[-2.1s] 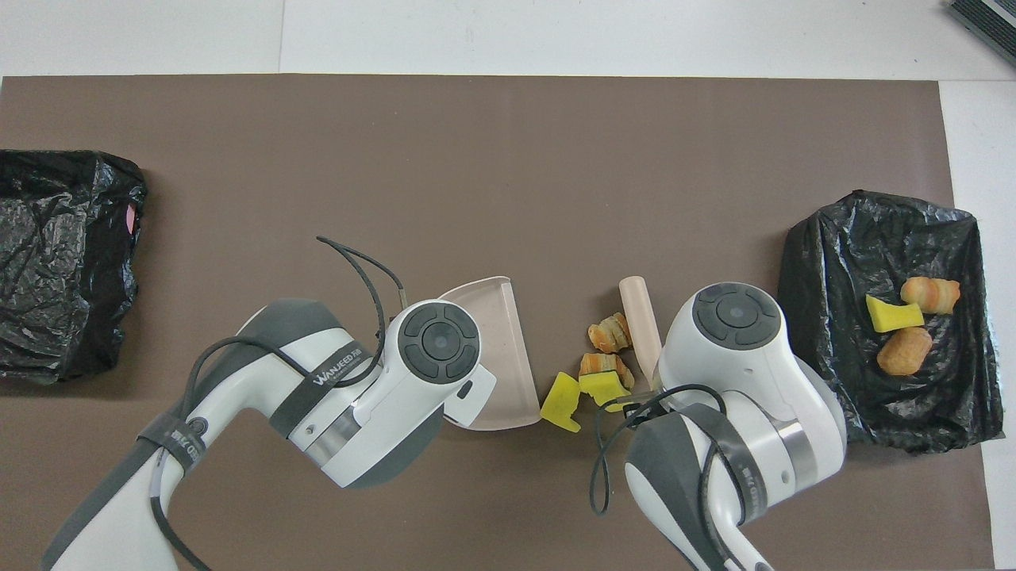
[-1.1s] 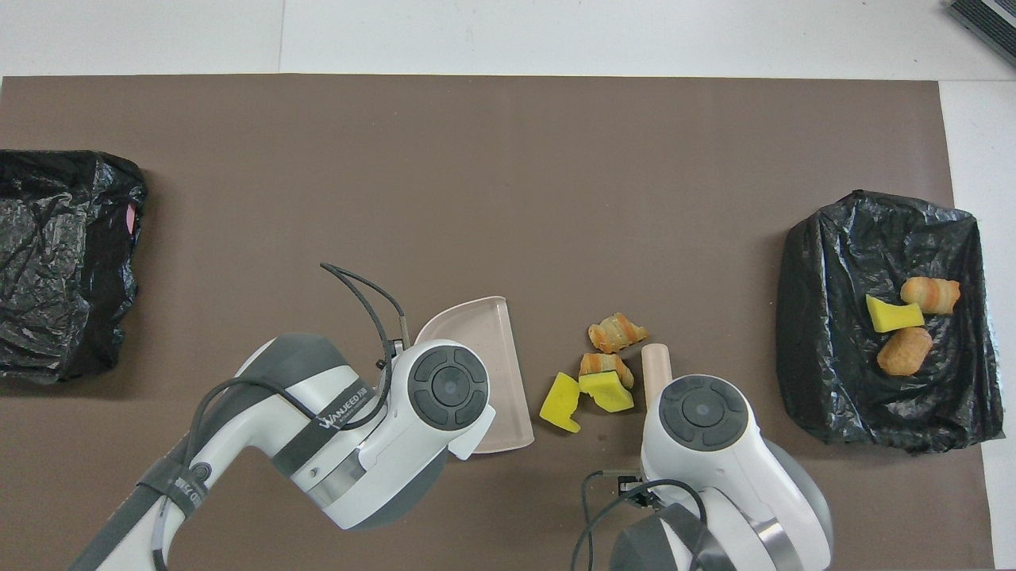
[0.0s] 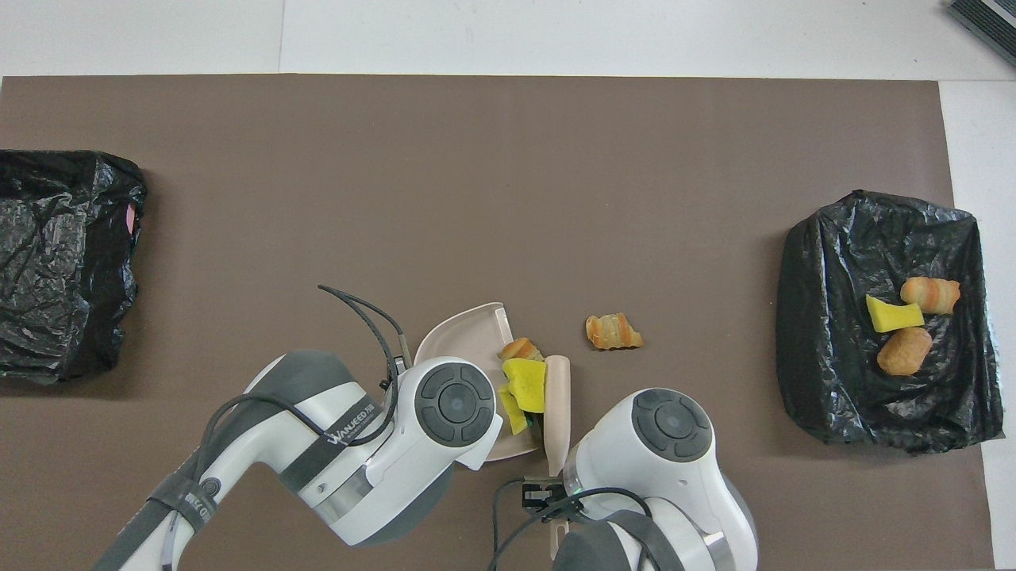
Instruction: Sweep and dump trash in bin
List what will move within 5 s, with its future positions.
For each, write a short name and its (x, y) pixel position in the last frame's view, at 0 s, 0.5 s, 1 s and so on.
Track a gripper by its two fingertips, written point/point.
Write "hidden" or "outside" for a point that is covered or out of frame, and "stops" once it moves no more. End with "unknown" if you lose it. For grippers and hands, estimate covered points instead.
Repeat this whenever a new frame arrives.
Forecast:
beige dustpan: (459, 390) (459, 390) (459, 390) (459, 390) (459, 389) (458, 387) (457, 387) (456, 386) (430, 364) (390, 337) (207, 279)
beige hand brush: (557, 457) (528, 451) (561, 435) (613, 402) (675, 363) (562, 404) (527, 418) (531, 415) (559, 392) (579, 379) (518, 430)
yellow sponge piece: (510, 408) hidden hidden hidden hidden hidden hidden hidden hidden (403, 364) (222, 311)
yellow sponge piece: (525, 384) (482, 373) (482, 377) (483, 377) (483, 376) (480, 377) (473, 377) (470, 376) (439, 356) (398, 332) (209, 273)
croissant piece: (613, 332) (613, 332) (613, 332) (613, 332) (613, 332) (520, 368) (486, 370) (484, 368) (464, 354) (431, 334) (258, 276)
croissant piece: (521, 355) (485, 340) (483, 339) (483, 339) (484, 338) (462, 346) (454, 345) (453, 342) (427, 322) (388, 300) (214, 236)
robot's left gripper: (404, 418)/(399, 397) (404, 417)/(399, 397) (404, 417)/(398, 397) (406, 415)/(400, 395) (406, 415)/(400, 395) (405, 414)/(399, 394) (405, 414)/(399, 394) (398, 407)/(394, 387) (377, 388)/(374, 367) (257, 334)/(256, 311) (87, 295)/(85, 268)
robot's right gripper: (538, 519)/(521, 517) (539, 519)/(520, 520) (624, 473)/(605, 476) (713, 405)/(696, 411) (667, 422)/(652, 427) (567, 462)/(551, 465) (540, 476)/(524, 478) (564, 457)/(548, 461) (589, 441)/(571, 444) (588, 450)/(569, 450) (523, 496)/(504, 497)

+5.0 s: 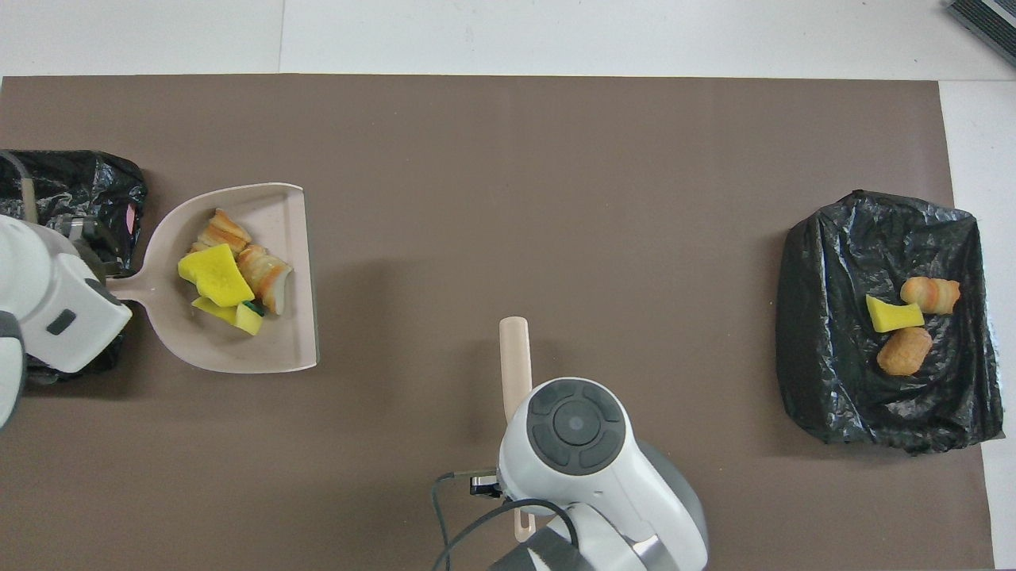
beige dustpan: (214, 281) (100, 251) (17, 241) (8, 241) hidden hidden hidden (227, 209) (285, 214) (352, 220) (461, 222)
beige hand brush: (519, 428) (507, 451) (502, 454) (505, 455) stops
yellow sponge piece: (229, 312) (122, 287) (0, 289) hidden (8, 287) hidden (0, 292) hidden hidden hidden (0, 292)
yellow sponge piece: (216, 274) (102, 246) hidden hidden (72, 214) (75, 200) (75, 200) hidden hidden (75, 200) (75, 200)
croissant piece: (265, 278) (157, 249) (11, 247) (6, 239) (63, 263) (62, 263) (62, 263) hidden hidden hidden (62, 263)
croissant piece: (221, 238) (111, 207) (0, 219) hidden (24, 235) (24, 236) (24, 236) hidden hidden (24, 236) (24, 236)
robot's left gripper: (97, 296)/(95, 270) outside outside outside outside outside outside (61, 238)/(52, 215) (273, 275)/(257, 260) (370, 283)/(351, 276) (458, 278)/(438, 274)
robot's right gripper: (524, 495)/(506, 496) (515, 509)/(498, 510) (519, 510)/(502, 511) (519, 508)/(499, 508) (533, 500)/(472, 502) (541, 455)/(478, 453) (618, 366)/(554, 360) (696, 300)/(624, 291) (783, 248)/(700, 236) (899, 246)/(804, 228) outside/(936, 263)

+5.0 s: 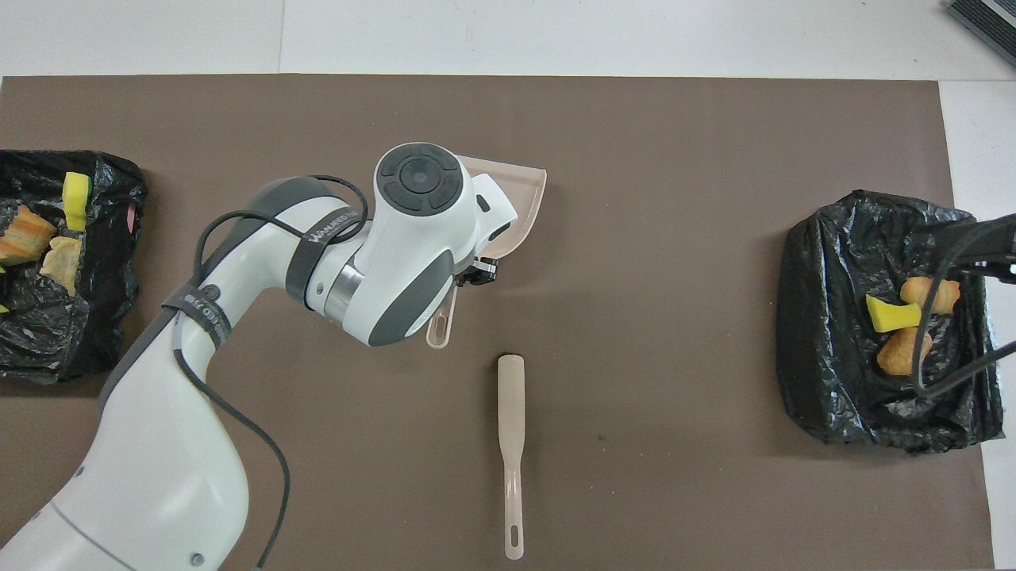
beige dustpan: (473, 222) (486, 221) (495, 213) stops
robot's left gripper: (466, 277)/(445, 274) (504, 261)/(484, 261) (512, 257)/(492, 259) (516, 259)/(496, 261) (521, 258)/(490, 260) (522, 238)/(463, 244) (421, 248)/(356, 248) (303, 243)/(229, 235) (208, 255)/(125, 242) (107, 267)/(14, 251) (96, 272)/(1, 255)
robot's right gripper: outside/(945, 265) outside/(994, 283) outside/(959, 284) outside/(950, 285) outside/(957, 285) outside/(948, 286) outside/(951, 286) outside/(933, 285) (1014, 290)/(919, 288) stops

